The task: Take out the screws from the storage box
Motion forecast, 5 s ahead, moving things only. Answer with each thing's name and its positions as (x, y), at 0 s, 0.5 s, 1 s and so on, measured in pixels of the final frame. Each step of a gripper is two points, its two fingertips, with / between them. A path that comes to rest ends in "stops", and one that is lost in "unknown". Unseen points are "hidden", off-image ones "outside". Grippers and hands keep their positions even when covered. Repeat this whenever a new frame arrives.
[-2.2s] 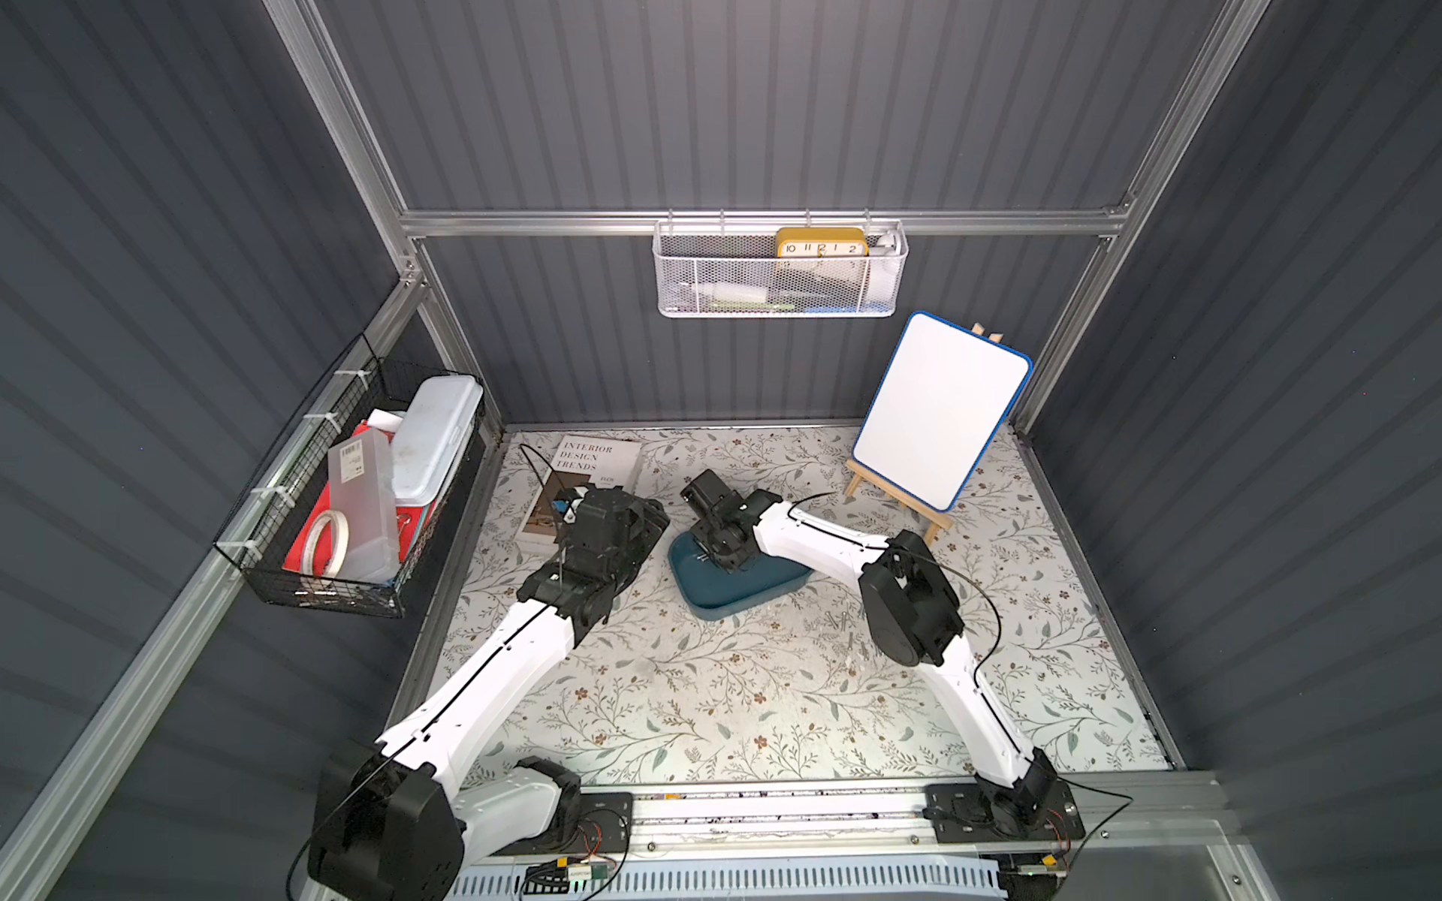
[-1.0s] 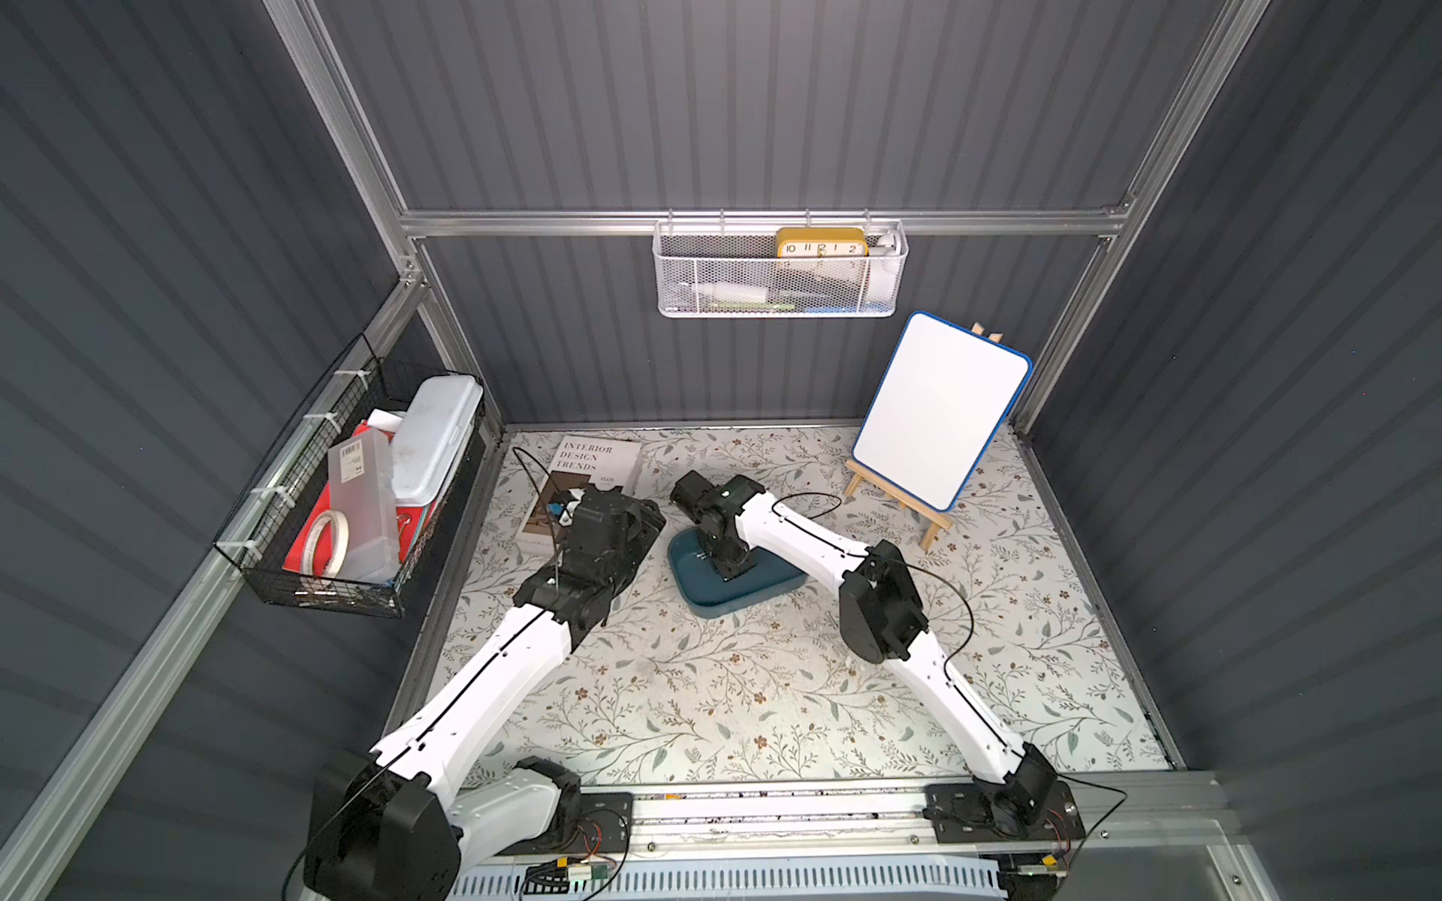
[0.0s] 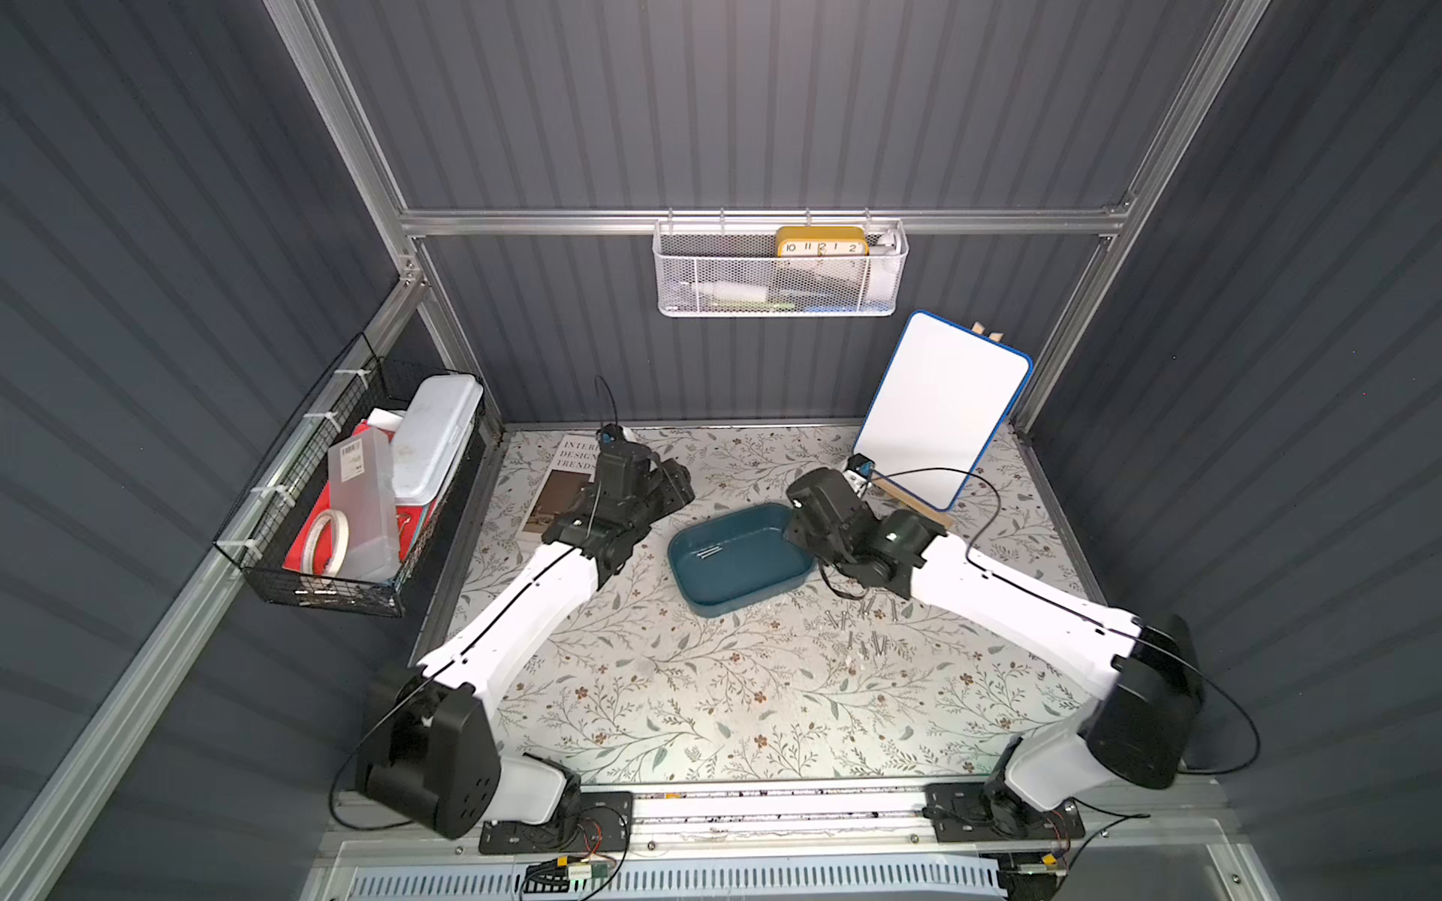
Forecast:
robot's left gripper: (652, 490)/(685, 472) (703, 505)/(733, 501) (706, 528)/(730, 528) (698, 544)/(729, 546) (697, 542)/(725, 544) (709, 540)/(728, 540) (717, 546)/(733, 546) (713, 545)/(742, 546) (711, 541)/(748, 542) (713, 544)/(746, 545) (714, 557)/(742, 559)
robot's right gripper: (803, 515)/(806, 517) (917, 565)/(923, 567) (918, 577)/(924, 579) (913, 586)/(919, 588) (910, 588)/(916, 590) (909, 594)/(915, 596) (910, 597)/(916, 598) (908, 600)/(913, 602) (898, 604)/(904, 606) stops

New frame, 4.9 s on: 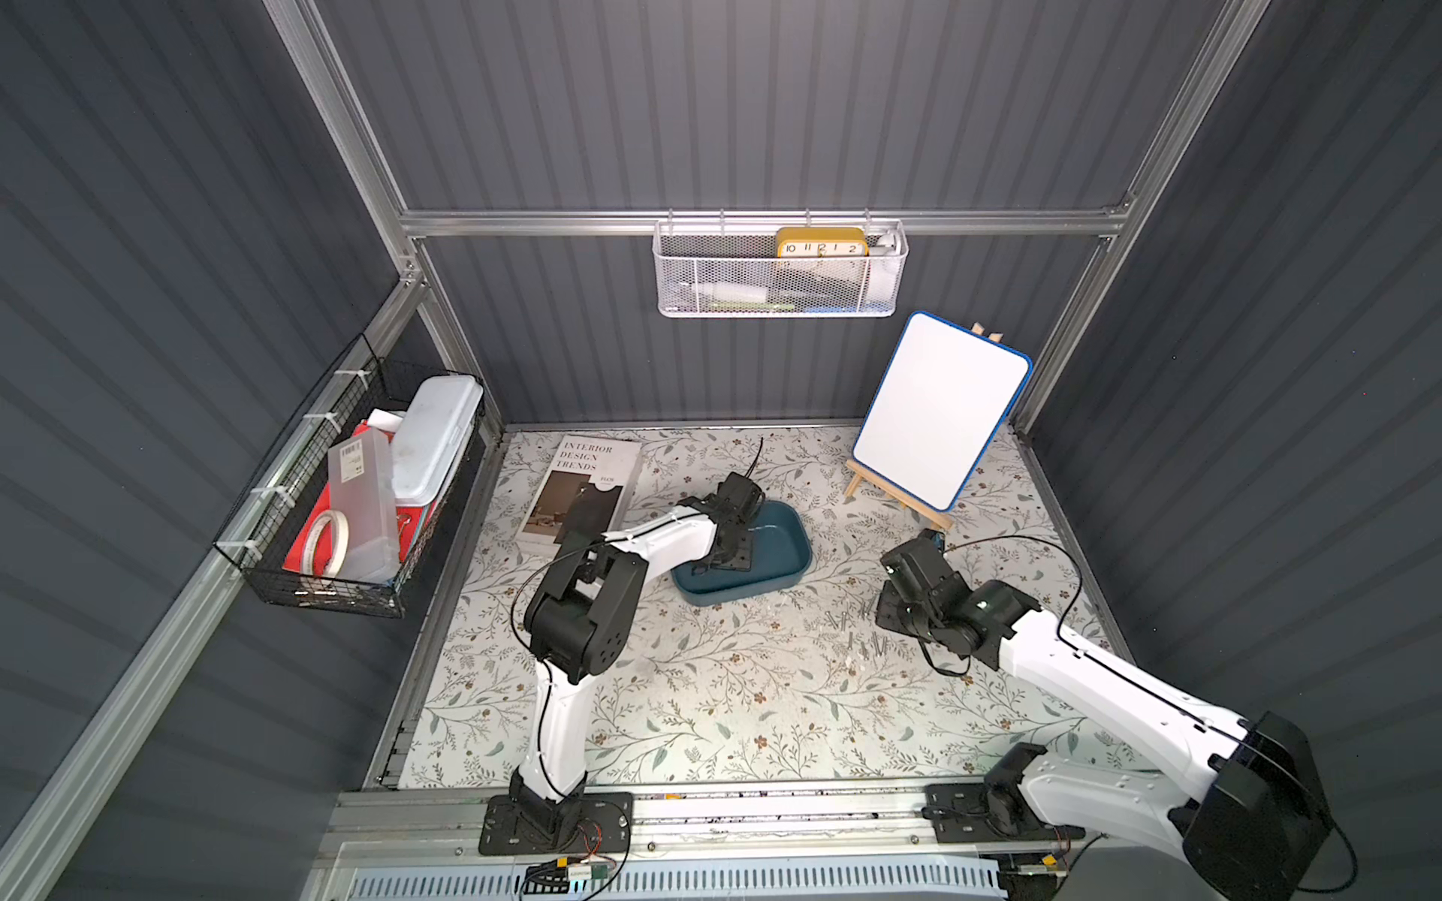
robot's left gripper: (713, 556)/(743, 558) (721, 557)/(740, 559) (736, 547)/(742, 547) (733, 540)/(742, 540) (704, 543)/(750, 544) (714, 560)/(757, 564) (723, 560)/(742, 562) (735, 537)/(737, 537) (721, 533)/(729, 533) (724, 526)/(745, 525) (738, 532)/(760, 532)

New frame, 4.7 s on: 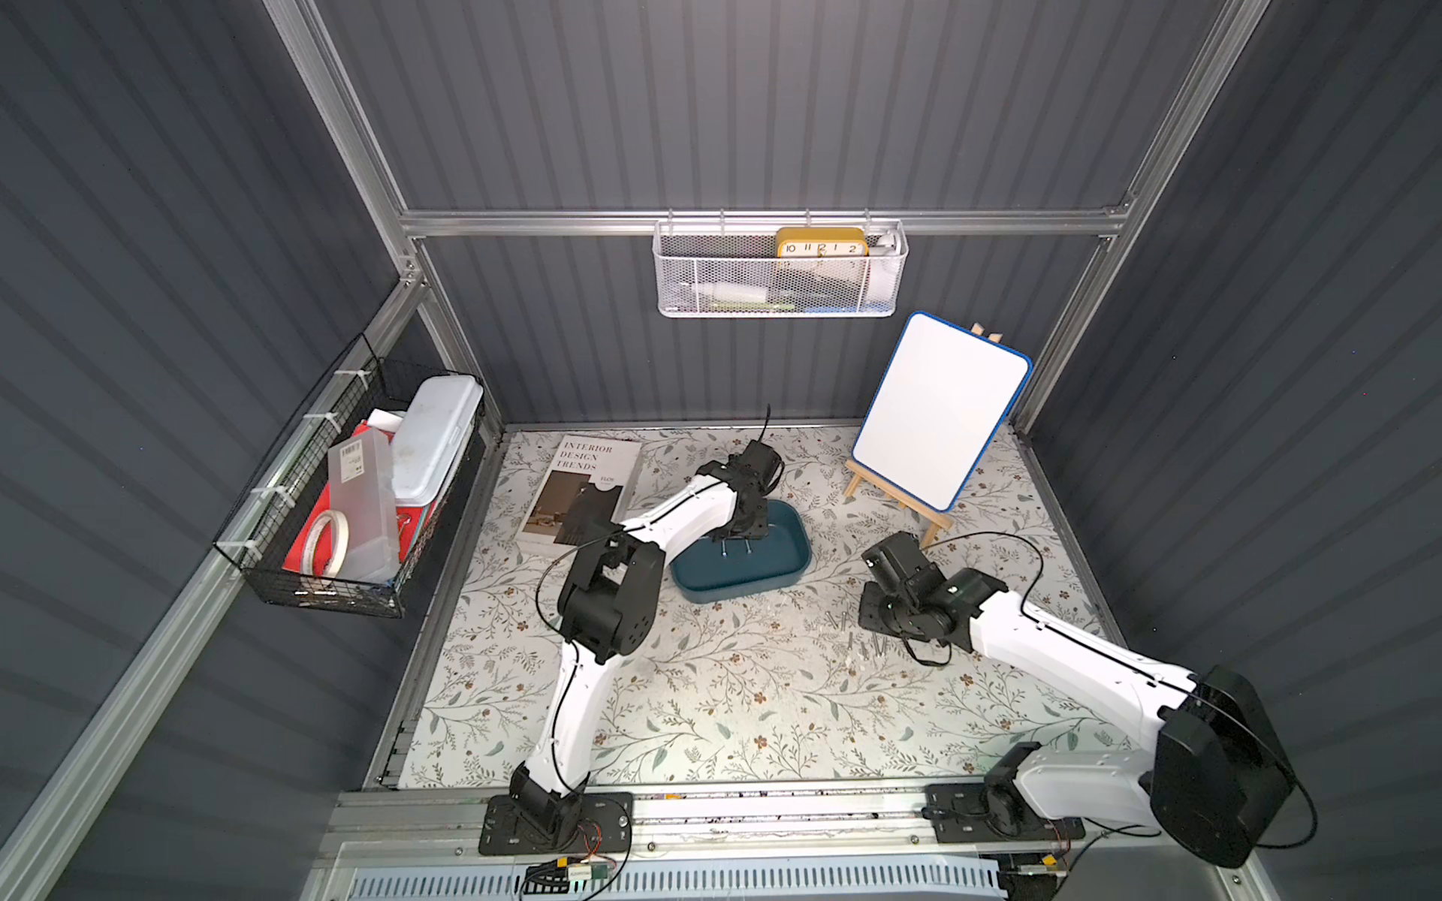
robot's left gripper: (731, 529)/(752, 528) (741, 533)/(765, 532) (733, 538)/(757, 536) (715, 550)/(739, 546) (710, 538)/(730, 534) (716, 548)/(731, 546) (725, 549)/(728, 548) (724, 537)/(726, 536) (721, 531)/(724, 530) (725, 542)/(728, 542) (767, 559)/(769, 559)
robot's right gripper: (870, 609)/(877, 610) (870, 609)/(877, 610) (871, 609)/(877, 611) (872, 611)/(879, 613) (872, 612)/(879, 613) (872, 613)/(879, 615) (873, 615)/(880, 616) (875, 611)/(882, 612) (878, 610)/(885, 611) (882, 605)/(889, 607) (901, 611)/(909, 613)

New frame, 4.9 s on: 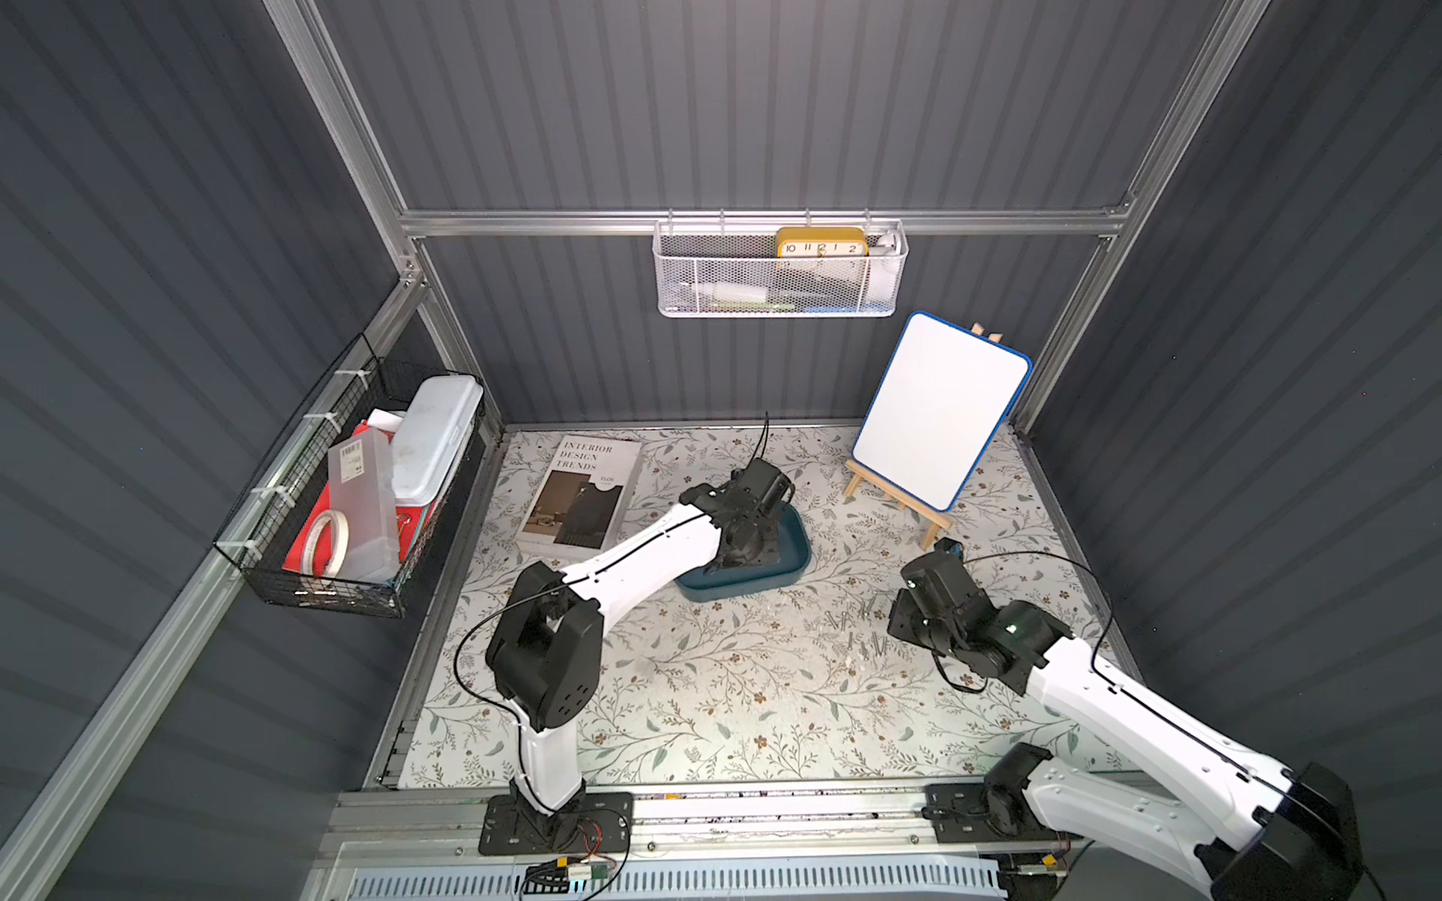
robot's left gripper: (755, 553)/(758, 552) (838, 615)/(841, 615) (840, 646)/(843, 646) (833, 645)/(848, 645) (830, 557)/(861, 553) (722, 510)/(745, 503) (733, 529)/(754, 524) (747, 537)/(765, 533) (757, 545)/(766, 542) (755, 546)/(758, 545) (749, 548)/(752, 547)
robot's right gripper: (896, 609)/(904, 611) (925, 618)/(933, 621) (966, 636)/(975, 640) (966, 639)/(976, 644) (959, 640)/(969, 645) (936, 631)/(947, 636) stops

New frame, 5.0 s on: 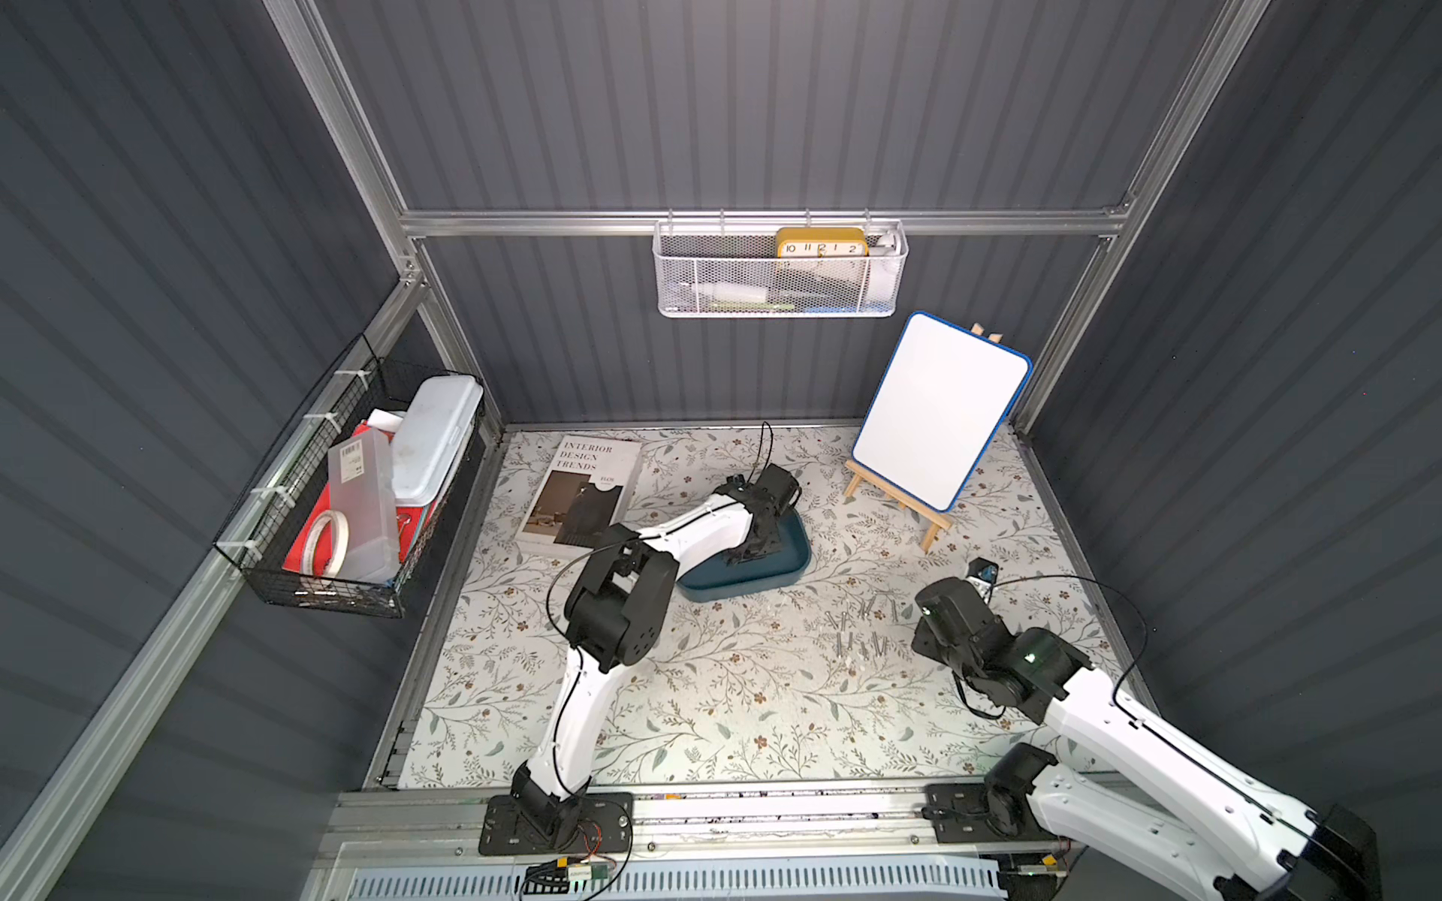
teal storage box: (741, 550) (741, 550) (741, 550) (741, 550) (739, 545) (736, 539) (733, 533) (740, 546) (756, 580) (750, 577) (742, 570)
small silver screw: hidden hidden hidden hidden hidden hidden (701, 527) (701, 543) (710, 573) (699, 566) (694, 564)
robot's left gripper: (749, 548)/(752, 547) (751, 527)/(754, 526) (754, 545)/(756, 544) (769, 564)/(774, 563) (661, 531)/(691, 515) (637, 537)/(671, 512) (639, 553)/(674, 527) (629, 528)/(667, 503) (629, 509)/(664, 483) (636, 528)/(669, 501) (641, 541)/(674, 514)
robot's right gripper: (929, 622)/(940, 627) (926, 624)/(937, 628) (925, 624)/(935, 629) (925, 620)/(936, 625) (846, 582)/(873, 584) (797, 524)/(820, 525) (793, 523)/(795, 523) (804, 534)/(807, 534) (829, 582)/(832, 583) (814, 566)/(817, 566) (803, 558)/(811, 558)

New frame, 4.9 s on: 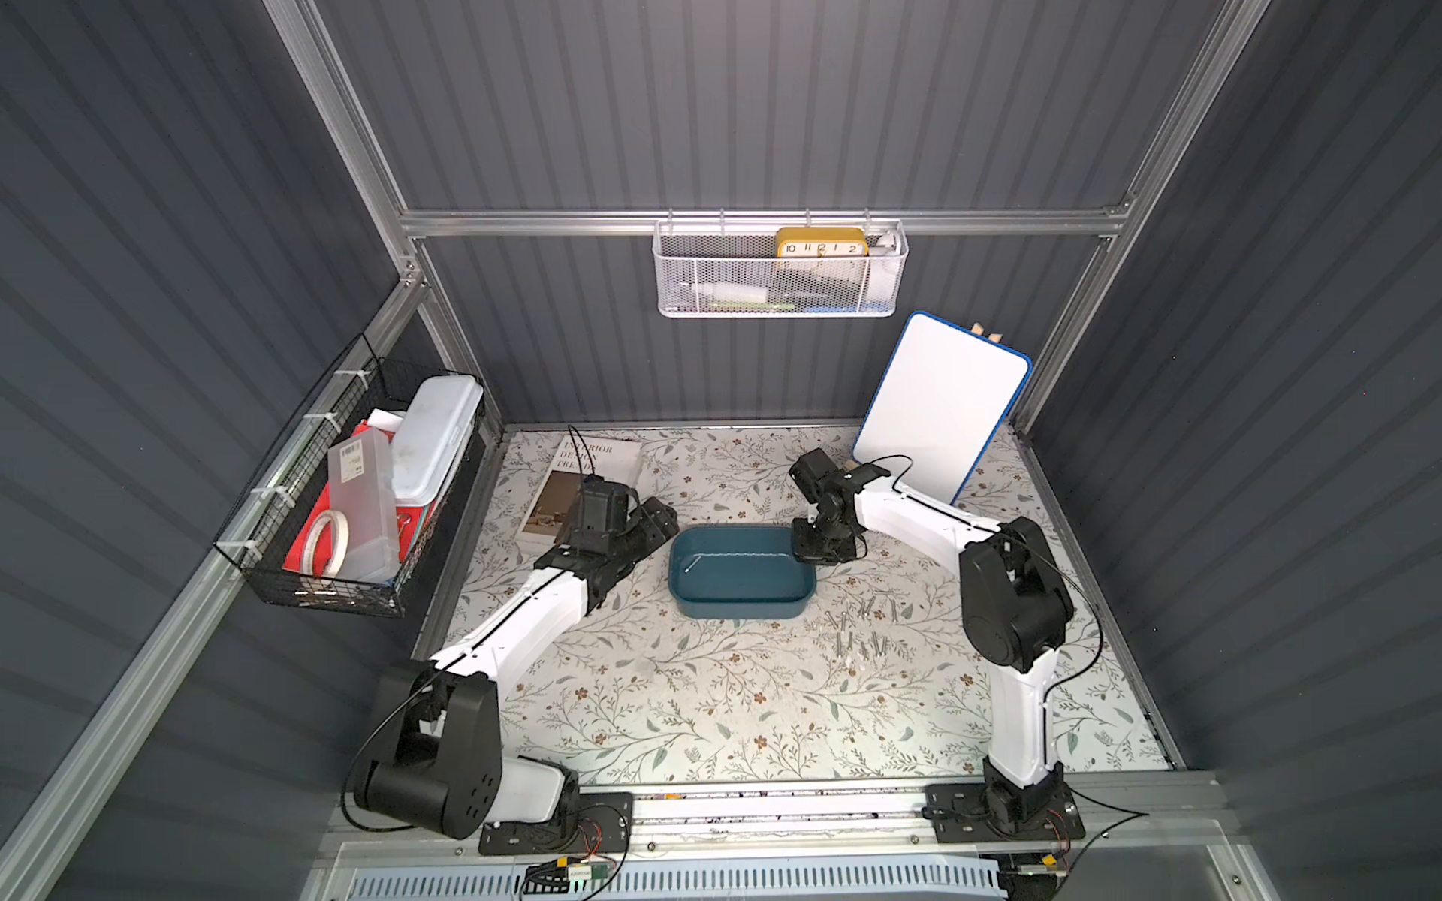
robot's right gripper: (805, 558)/(809, 558) (809, 549)/(821, 549) (762, 537)/(776, 538) (724, 559)/(737, 560) (723, 565)/(735, 565) (730, 566)/(736, 565) (737, 564)/(739, 564) (756, 555)/(757, 555) (762, 555)/(764, 555) (778, 556)/(779, 556) (815, 564)/(816, 564)

